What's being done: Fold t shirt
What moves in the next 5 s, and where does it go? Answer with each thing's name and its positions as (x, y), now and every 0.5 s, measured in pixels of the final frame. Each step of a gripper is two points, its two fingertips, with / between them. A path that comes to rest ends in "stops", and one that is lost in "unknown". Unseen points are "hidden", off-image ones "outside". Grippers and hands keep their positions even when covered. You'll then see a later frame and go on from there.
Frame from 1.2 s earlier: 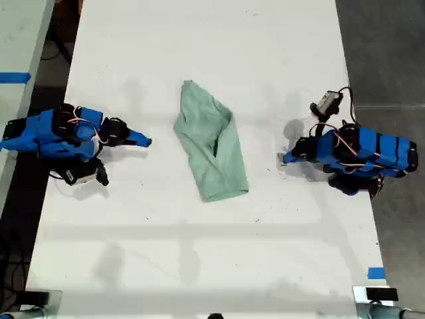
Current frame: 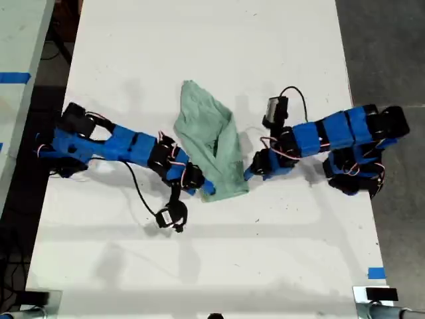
green t-shirt: (211, 142) (210, 142) (208, 141) (208, 145) (206, 150) (204, 139) (202, 132) stops
robot's left gripper: (199, 193)/(210, 192) (205, 192)/(210, 191) (205, 191)/(205, 191) (203, 194)/(204, 194) (196, 196)/(196, 196) (186, 133)/(186, 133) (176, 111)/(191, 102) (142, 85)/(143, 85) (146, 150)/(146, 150) (143, 162)/(145, 159) (146, 143)/(149, 141)
robot's right gripper: (260, 174)/(272, 176) (252, 179)/(264, 180) (240, 184)/(251, 184) (238, 187)/(239, 187) (227, 178)/(228, 178) (221, 122)/(221, 122) (236, 98)/(254, 107) (280, 98)/(281, 99) (288, 159)/(289, 159) (289, 167)/(290, 168) (287, 169)/(289, 169)

